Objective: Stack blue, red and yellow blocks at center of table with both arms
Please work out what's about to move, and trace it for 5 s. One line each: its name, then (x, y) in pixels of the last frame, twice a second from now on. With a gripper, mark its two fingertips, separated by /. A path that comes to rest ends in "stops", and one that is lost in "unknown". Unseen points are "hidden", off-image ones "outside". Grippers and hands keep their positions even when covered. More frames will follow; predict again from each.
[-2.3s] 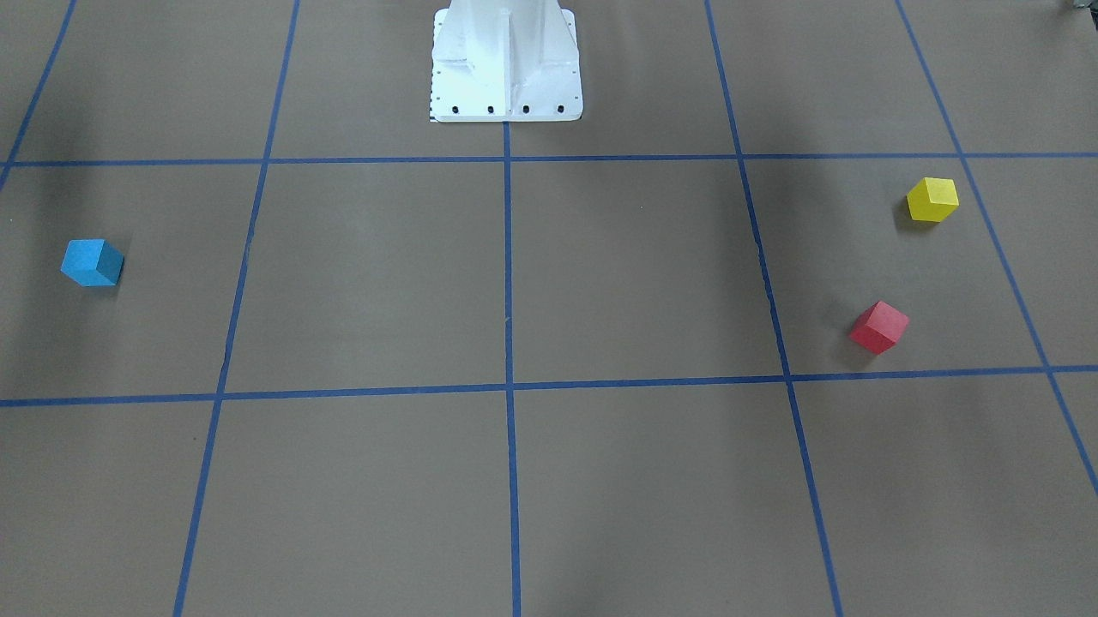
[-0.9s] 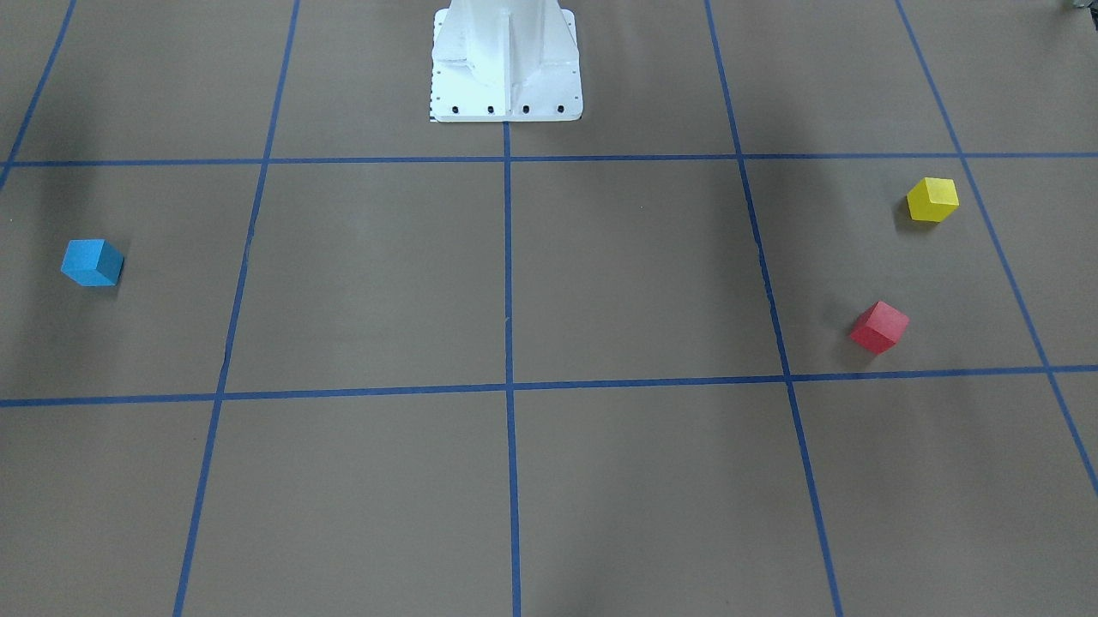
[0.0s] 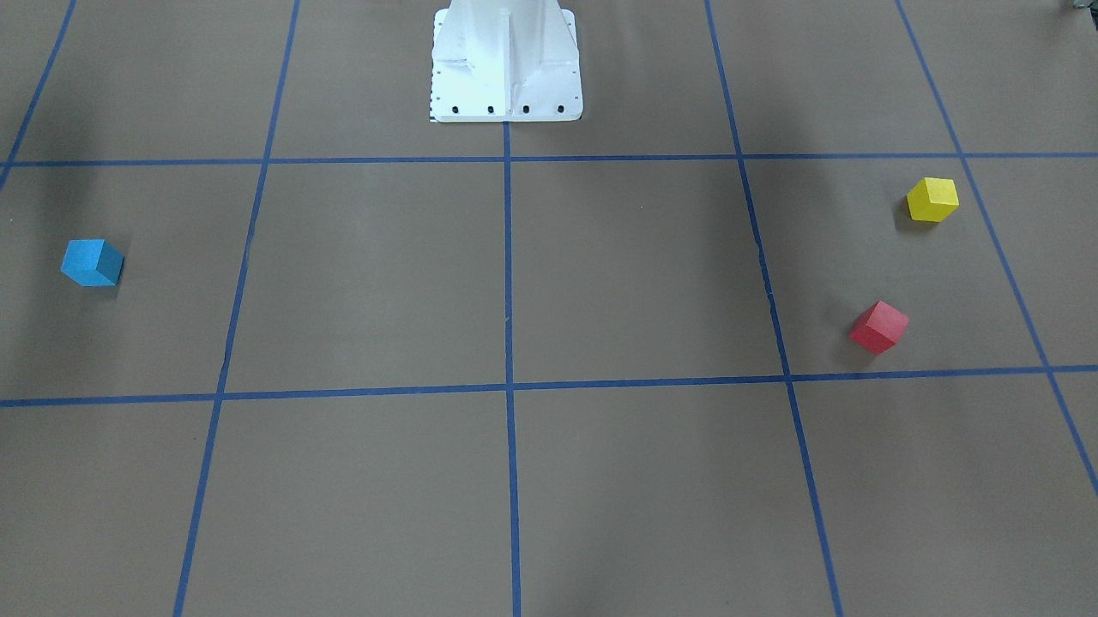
blue block: (93, 262) (93, 262) (93, 262) (93, 262) (93, 262) (93, 262) (93, 262) (93, 263) (93, 263) (102, 266) (177, 281)
robot's right gripper: outside outside (10, 231)/outside (77, 238)/(12, 242) (100, 247)/(38, 249) (112, 257)/(53, 260) (111, 257)/(54, 259) (114, 259)/(59, 260) (115, 261)/(64, 262) (115, 265)/(79, 267) (153, 272)/(120, 276)

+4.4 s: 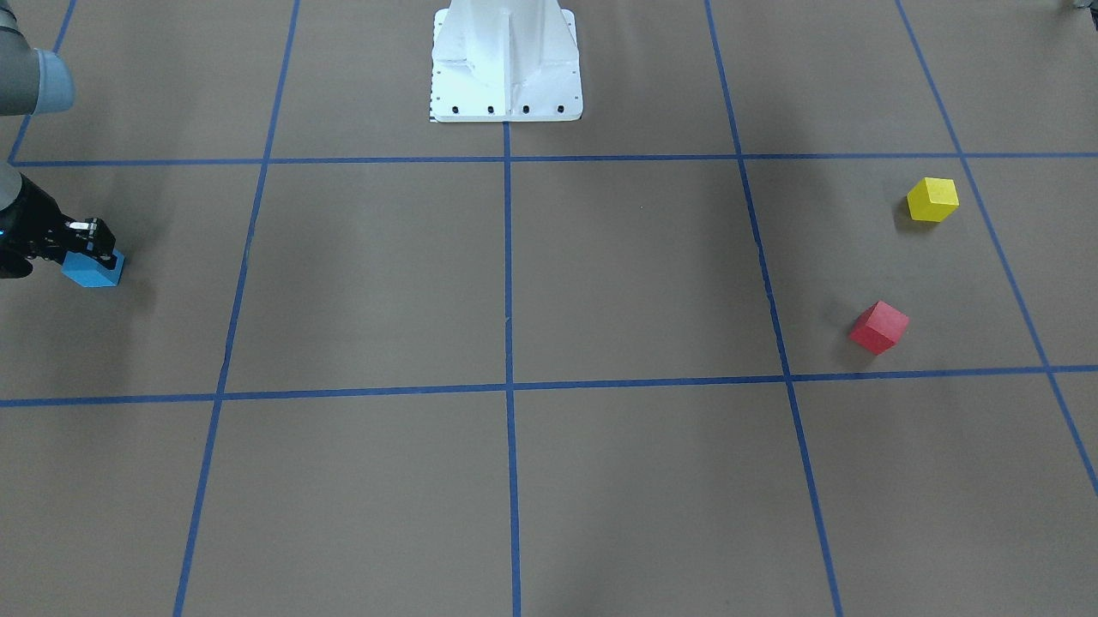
blue block: (93, 264) (168, 279) (246, 294) (339, 297) (432, 301) (488, 304) (492, 307) (497, 309) stops
robot's right gripper: (113, 264)/(75, 266) (147, 270)/(113, 274) (270, 289)/(235, 292) (424, 302)/(389, 304) (488, 310)/(454, 311) (503, 301)/(469, 302) (508, 307)/(474, 307) (515, 312)/(481, 311) stops

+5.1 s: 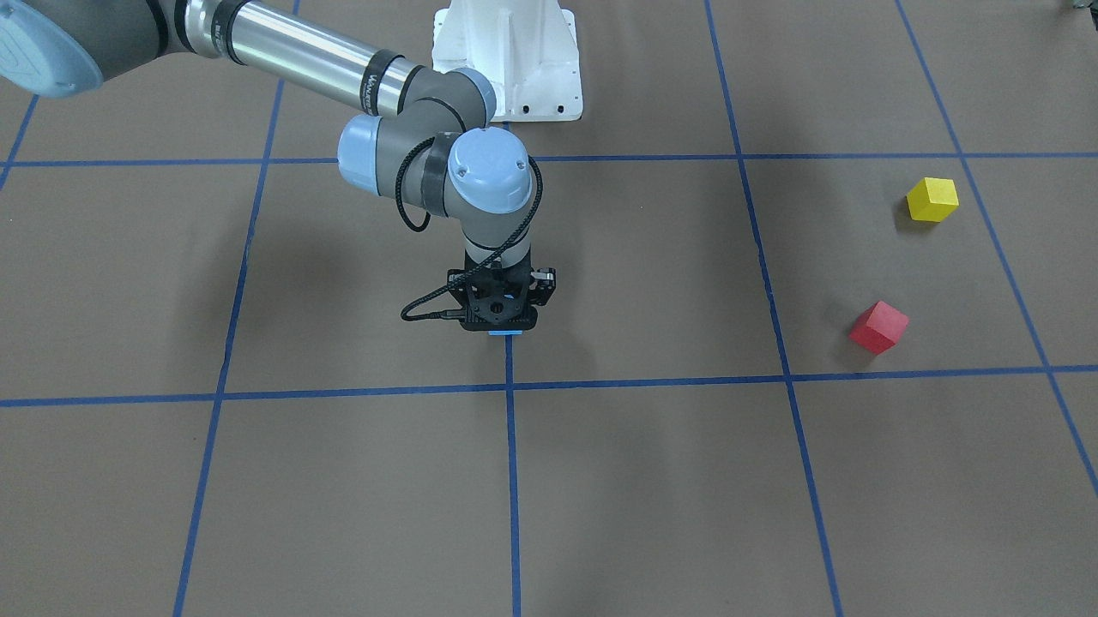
robot's left gripper: outside outside outside outside (1053, 228)/(996, 235) (967, 266)/(918, 287) (913, 290)/(869, 318) (895, 302)/(850, 330) (900, 301)/(856, 329) (900, 307)/(857, 335) (904, 307)/(863, 337)
robot's right gripper: (520, 314)/(487, 315) (521, 314)/(488, 315) (524, 315)/(487, 317) (541, 309)/(479, 312) (413, 290)/(349, 295) (279, 280)/(213, 289) (256, 280)/(189, 288) stops

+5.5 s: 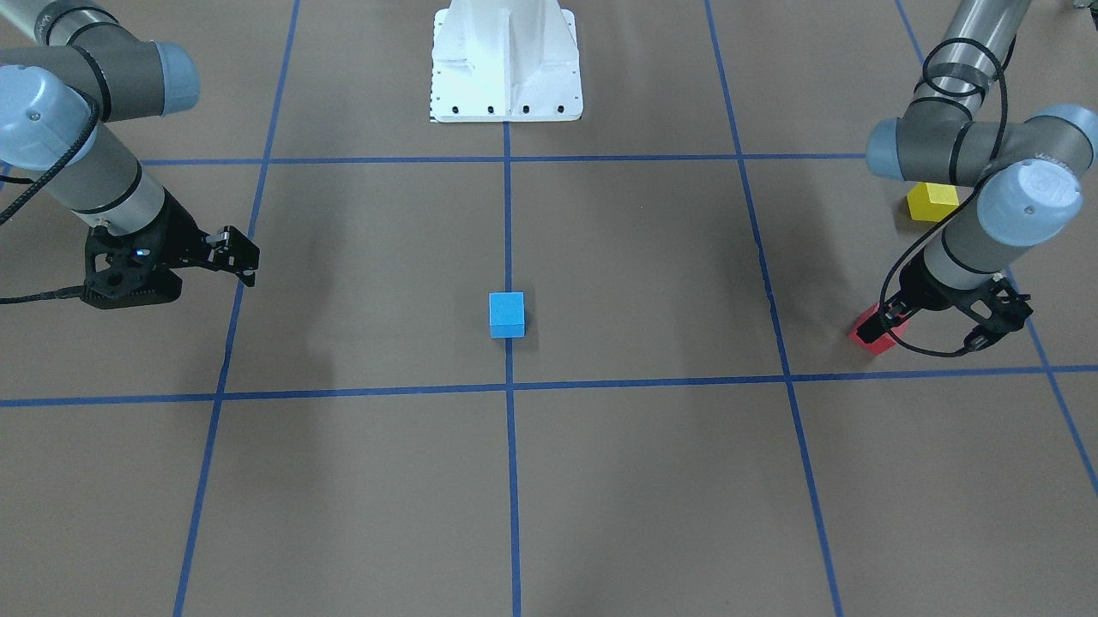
red block: (878, 327) (878, 327) (867, 328) (839, 329) (811, 330) (694, 302) (590, 308) (531, 310) (509, 309) stops
robot's left gripper: (903, 309)/(862, 339) (901, 310)/(862, 342) (898, 313)/(862, 345) (884, 323)/(863, 343) (837, 324)/(811, 341) (714, 293)/(679, 304) (603, 300)/(563, 302) (534, 317)/(496, 315) (529, 316)/(491, 313) (527, 312)/(489, 311) (524, 308)/(487, 308)
robot's right gripper: (250, 282)/(183, 289) (250, 282)/(183, 289) (245, 285)/(177, 291) (242, 287)/(174, 292) (242, 287)/(174, 293) (238, 286)/(170, 291) (206, 283)/(137, 286) (185, 282)/(115, 283) stops

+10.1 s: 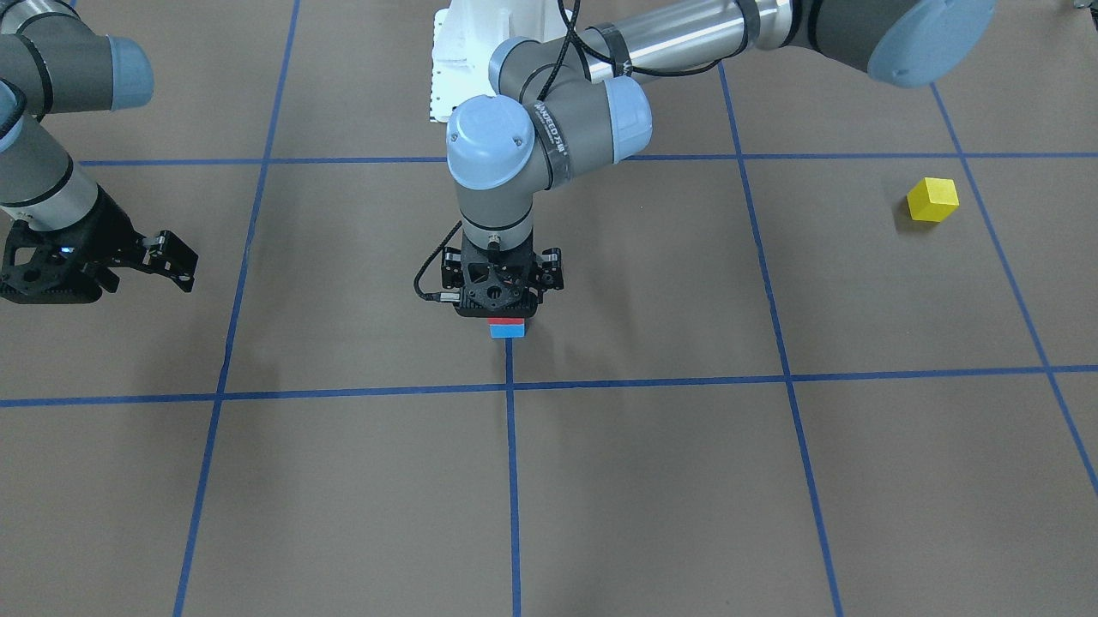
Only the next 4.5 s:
robot's left gripper: (535, 303)/(471, 302) (577, 265)/(511, 263) (750, 222)/(687, 217) (920, 223)/(864, 213) (1009, 223)/(956, 214) (1007, 221)/(954, 218) (969, 208)/(917, 207) (966, 199)/(913, 199) (954, 203)/(903, 201) (940, 205)/(908, 203)

